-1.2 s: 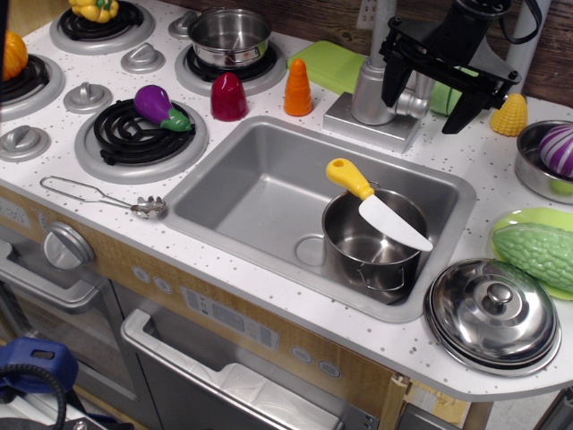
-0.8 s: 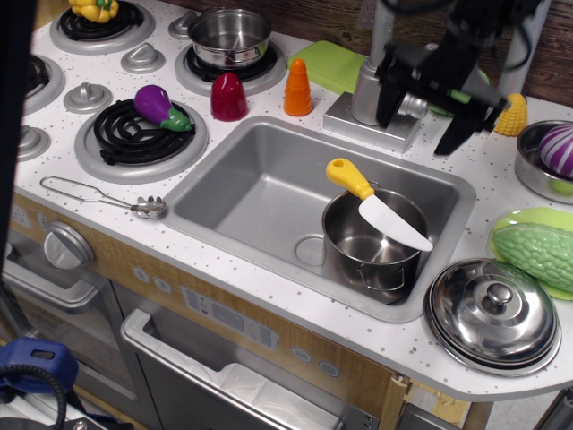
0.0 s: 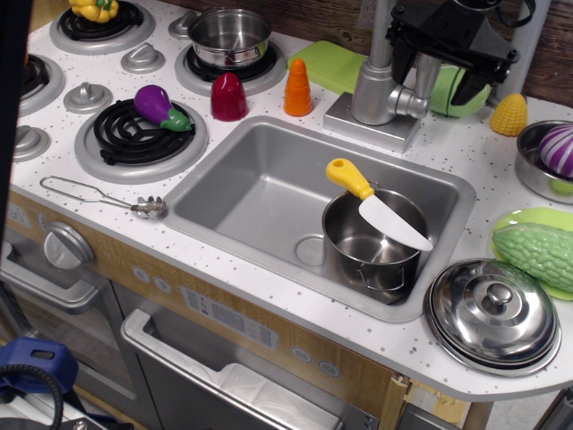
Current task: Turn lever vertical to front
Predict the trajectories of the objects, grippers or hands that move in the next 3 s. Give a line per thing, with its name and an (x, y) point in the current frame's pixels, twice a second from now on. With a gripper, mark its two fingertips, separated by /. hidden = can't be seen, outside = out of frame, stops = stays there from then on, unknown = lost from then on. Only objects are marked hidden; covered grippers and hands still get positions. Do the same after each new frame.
silver faucet lever: (424, 81) (424, 81) (424, 81) (423, 83) (420, 89) (415, 99) (413, 105)
black robot gripper: (397, 82)/(456, 104) (403, 64)/(460, 84) (410, 62)/(455, 77) (412, 65)/(447, 76) (408, 75)/(439, 84) (400, 94)/(431, 102) (396, 106)/(426, 114)

